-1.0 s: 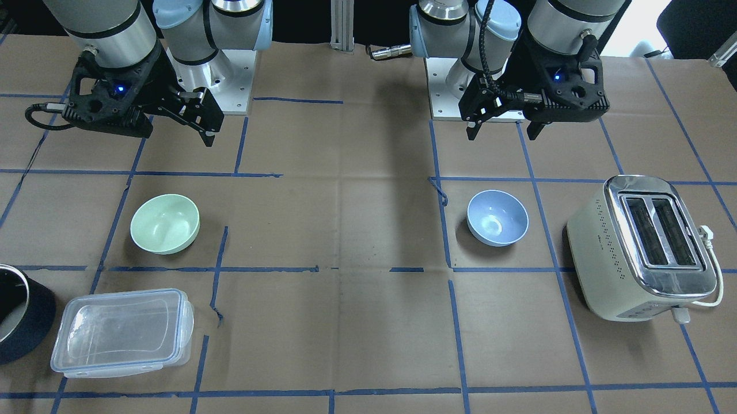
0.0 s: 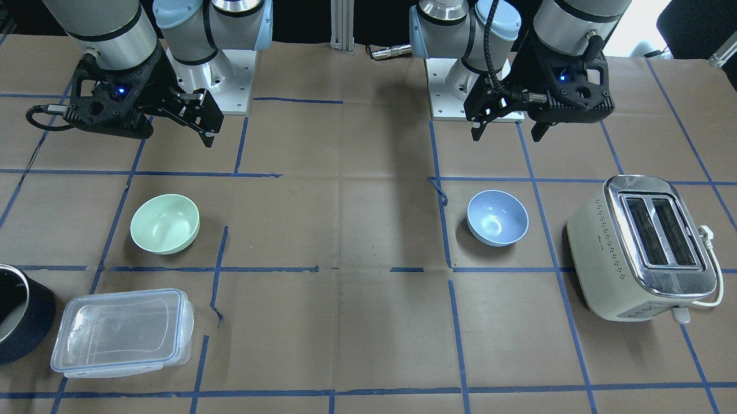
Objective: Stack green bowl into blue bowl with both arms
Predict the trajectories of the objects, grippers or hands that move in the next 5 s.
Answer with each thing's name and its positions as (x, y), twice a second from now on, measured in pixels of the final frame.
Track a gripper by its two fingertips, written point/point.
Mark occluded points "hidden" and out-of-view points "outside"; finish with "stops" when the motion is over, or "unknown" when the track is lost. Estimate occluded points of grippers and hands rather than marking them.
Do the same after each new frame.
blue bowl: (497, 217) (497, 217) (497, 217) (499, 219) (481, 227) (446, 240) (411, 248) (378, 250) (345, 252) (335, 252) (335, 252)
green bowl: (165, 224) (165, 224) (165, 224) (165, 224) (165, 224) (165, 224) (162, 224) (155, 224) (149, 224) (150, 194) (189, 193)
robot's left gripper: (532, 140)/(478, 139) (528, 173)/(481, 170) (501, 210)/(463, 208) (482, 215)/(458, 214) (472, 221)/(470, 221) (439, 231)/(436, 231) (354, 243)/(352, 242) (310, 245)/(308, 244) (319, 238)/(307, 233) (347, 226)/(307, 213) (434, 191)/(383, 179)
robot's right gripper: (209, 143)/(153, 135) (207, 142)/(150, 134) (169, 140)/(112, 133) (119, 147)/(65, 144) (127, 186)/(79, 184) (148, 221)/(105, 219) (157, 223)/(118, 222) (143, 227)/(138, 226) (121, 226)/(119, 226) (119, 193)/(117, 193) (140, 191)/(137, 191)

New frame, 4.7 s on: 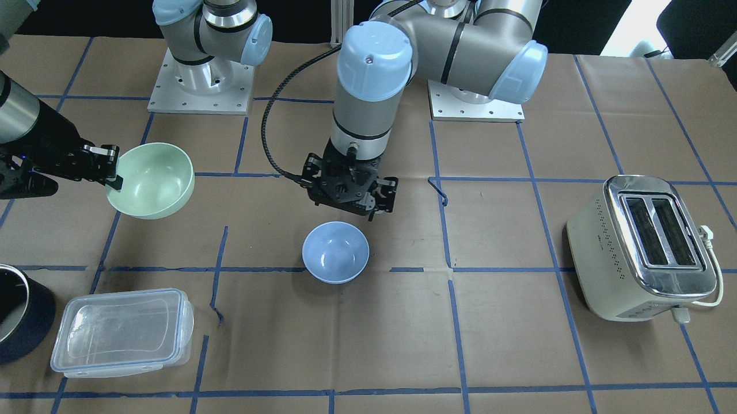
green bowl: (151, 181) (206, 199) (282, 217) (322, 229) (327, 237) (332, 244) stops
robot's left gripper: (369, 217)/(321, 203) (458, 176)/(406, 165) (490, 154)/(434, 146) (506, 153)/(450, 147) (508, 155)/(452, 149) stops
robot's right gripper: (122, 187)/(119, 187) (159, 197)/(157, 197) (252, 218)/(249, 218) (303, 229)/(301, 229) (308, 242)/(306, 242) (312, 239)/(300, 238) (317, 242)/(277, 236) (274, 199)/(225, 189) (226, 142)/(172, 133) (222, 124)/(167, 116) (218, 130)/(163, 122)

